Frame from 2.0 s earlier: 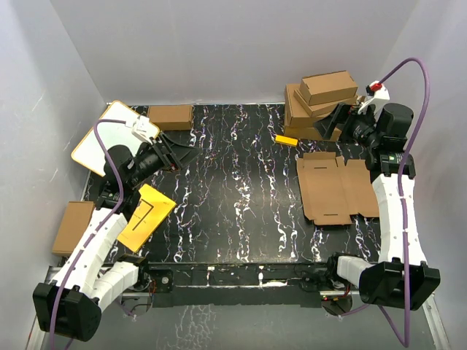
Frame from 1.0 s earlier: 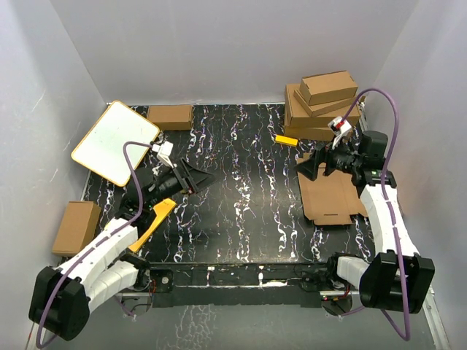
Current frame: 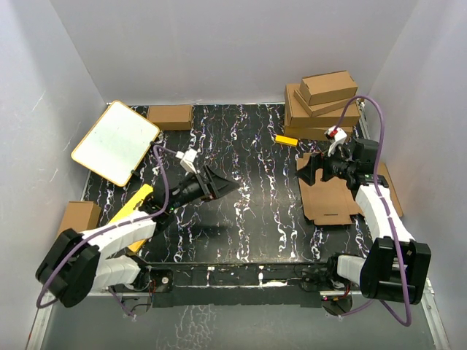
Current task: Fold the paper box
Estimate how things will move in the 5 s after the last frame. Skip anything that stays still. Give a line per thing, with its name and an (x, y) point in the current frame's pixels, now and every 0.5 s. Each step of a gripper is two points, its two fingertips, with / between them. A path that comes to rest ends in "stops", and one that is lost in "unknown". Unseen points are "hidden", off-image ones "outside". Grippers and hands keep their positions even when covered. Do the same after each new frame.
flat brown cardboard box blank: (345, 188) (345, 188) (345, 188) (345, 188) (339, 190) (324, 195) (271, 202) (260, 201) stops
robot's left gripper: (228, 187)/(239, 184) (260, 194)/(271, 190) (283, 189)/(293, 185) (296, 186)/(302, 183) (301, 184)/(302, 183) (281, 190)/(282, 190) (226, 203)/(227, 202) (204, 205)/(221, 200) (201, 172)/(221, 176) (214, 170)/(226, 174) (221, 175)/(225, 176)
robot's right gripper: (296, 172)/(313, 163) (301, 173)/(320, 167) (306, 170)/(323, 167) (307, 170)/(324, 167) (307, 170)/(324, 167) (303, 170)/(319, 165) (295, 176)/(308, 167) (293, 178)/(305, 167) (291, 185)/(300, 173) stops

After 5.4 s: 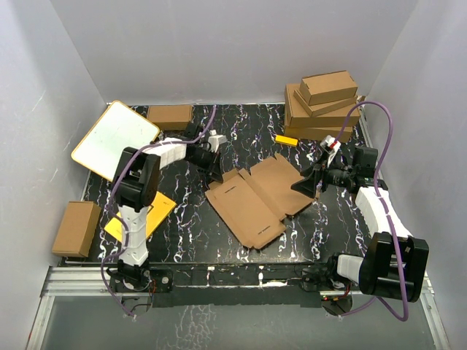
flat brown cardboard box blank: (260, 199) (252, 193) (253, 191) (257, 188) (259, 185) (262, 182) (265, 179) (267, 177) (268, 179) (268, 180) (264, 181)
robot's left gripper: (222, 181)/(223, 182) (209, 189)/(210, 189) (211, 195)/(212, 195) (213, 194)/(214, 194) (214, 192)/(215, 193) (218, 192)/(219, 193) (218, 192)/(219, 192) (214, 192)/(223, 195) (206, 156)/(219, 160) (227, 149)/(233, 150) (243, 154)/(244, 154)
robot's right gripper: (291, 185)/(300, 173) (291, 184)/(300, 173) (289, 184)/(299, 177) (288, 181)/(298, 179) (286, 180)/(295, 181) (286, 177)/(289, 179) (290, 176)/(291, 176) (292, 174)/(293, 174) (293, 179)/(293, 178) stops

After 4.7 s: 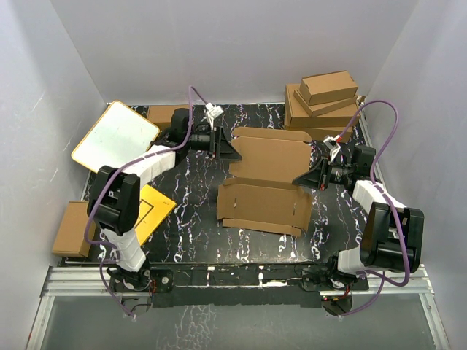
flat brown cardboard box blank: (268, 180) (260, 181) (252, 183) (248, 184) (246, 185) (245, 186) (246, 188) (247, 189) (245, 185) (240, 184) (235, 187)
robot's left gripper: (238, 155)/(242, 157) (243, 153)/(244, 154) (222, 169)/(223, 169) (213, 173)/(213, 173) (213, 174)/(213, 174) (208, 171)/(211, 174) (209, 167)/(212, 169) (212, 170)/(213, 170) (209, 170)/(210, 171) (205, 166)/(206, 167) (200, 173)/(201, 173)
robot's right gripper: (293, 180)/(293, 179) (293, 181)/(293, 179) (292, 184)/(295, 172) (285, 190)/(292, 177) (284, 186)/(286, 182) (285, 186)/(286, 185) (285, 187)/(286, 186) (285, 188)/(286, 187) (284, 190)/(286, 183) (284, 190)/(289, 178) (285, 185)/(292, 179)

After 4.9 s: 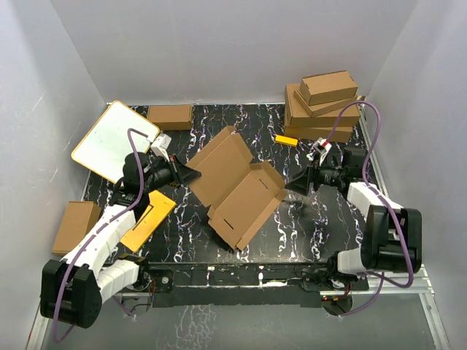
flat brown cardboard box blank: (235, 187) (234, 188) (243, 175) (247, 188) (247, 192) (247, 192) (247, 193) (246, 193) (245, 193) stops
robot's left gripper: (200, 172)/(201, 172) (199, 175)/(199, 175) (207, 162)/(208, 163) (212, 169)/(213, 170) (209, 171)/(210, 172) stops
robot's right gripper: (285, 185)/(293, 176) (285, 185)/(291, 183) (292, 152)/(298, 140) (292, 156)/(295, 148) (283, 174)/(284, 164) (278, 176)/(278, 167) (274, 178)/(274, 167) (273, 181)/(272, 171) (270, 182)/(269, 174) stops

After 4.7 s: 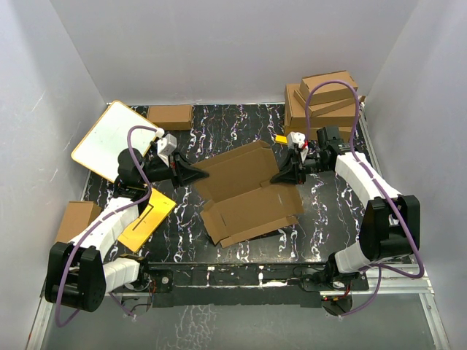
flat brown cardboard box blank: (244, 194) (241, 191) (235, 187) (231, 183) (231, 181) (231, 180) (231, 179) (233, 176) (233, 171) (232, 165) (236, 164)
robot's left gripper: (210, 173)/(210, 174) (209, 173)/(209, 174) (198, 174)/(198, 175) (194, 173)/(194, 174) (193, 176)/(194, 176) (193, 176)/(194, 176) (195, 176)/(195, 177) (198, 179)/(198, 180) (196, 177)/(197, 178) (193, 165)/(194, 166) (196, 166)/(197, 166)
robot's right gripper: (269, 180)/(269, 178) (276, 182)/(277, 166) (294, 182)/(302, 176) (296, 178)/(299, 178) (290, 183)/(292, 184) (284, 186)/(285, 186) (282, 185)/(284, 186) (282, 184)/(284, 183) (284, 179)/(285, 176) (298, 172)/(305, 157) (300, 158)/(303, 155)

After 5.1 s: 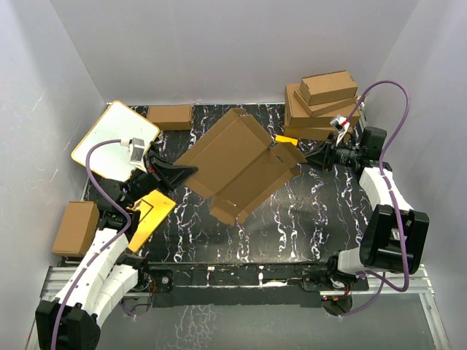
flat brown cardboard box blank: (238, 165) (238, 155) (236, 154) (235, 152) (234, 151) (234, 150) (234, 146) (234, 142) (229, 156) (231, 188) (231, 190)
robot's left gripper: (196, 165)/(197, 166) (199, 157)/(199, 158) (195, 154)/(194, 155) (188, 150)/(188, 151) (188, 151)/(188, 151) (188, 150)/(188, 150) (188, 149)/(187, 150) (185, 145)/(185, 146) (190, 154)/(189, 154) (194, 175)/(194, 175) (193, 173)/(194, 173)
robot's right gripper: (300, 159)/(302, 156) (298, 164)/(300, 157) (299, 164)/(302, 154) (305, 155)/(308, 147) (305, 152)/(305, 151) (296, 157)/(296, 154) (291, 158)/(291, 156) (291, 161)/(292, 154) (289, 163)/(293, 158) (288, 173)/(297, 160) (276, 183)/(283, 168)

